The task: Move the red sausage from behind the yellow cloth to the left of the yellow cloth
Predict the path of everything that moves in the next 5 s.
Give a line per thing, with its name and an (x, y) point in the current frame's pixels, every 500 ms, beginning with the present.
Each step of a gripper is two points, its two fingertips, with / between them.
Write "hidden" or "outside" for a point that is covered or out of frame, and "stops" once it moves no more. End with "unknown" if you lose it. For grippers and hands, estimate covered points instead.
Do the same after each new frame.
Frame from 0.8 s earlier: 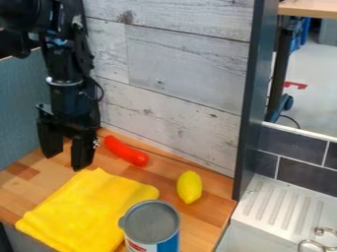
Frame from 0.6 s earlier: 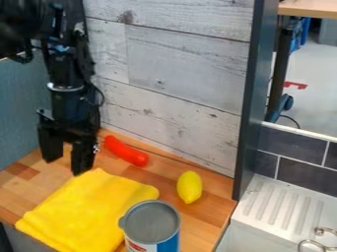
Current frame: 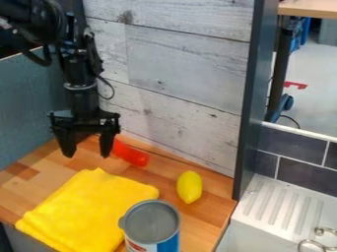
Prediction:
red sausage: (125, 151) (125, 151) (125, 151) (125, 151) (124, 153) (120, 155) (117, 153) (100, 154) (70, 160) (41, 167) (35, 178)
black robot gripper: (69, 156)/(105, 157) (81, 141)/(117, 137) (100, 149)/(128, 138) (105, 158)/(130, 144) (109, 164)/(132, 149) (110, 166)/(128, 152) (111, 163)/(123, 152) (93, 162)/(107, 155) (61, 165)/(78, 165) (29, 169)/(49, 175) (24, 179)/(43, 186)

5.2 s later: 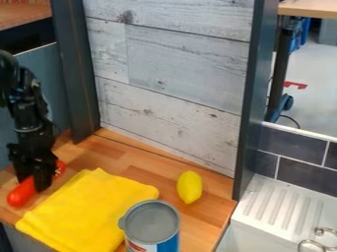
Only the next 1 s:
black robot gripper: (25, 184)/(42, 191) (24, 182)/(43, 190) (19, 168)/(43, 177)

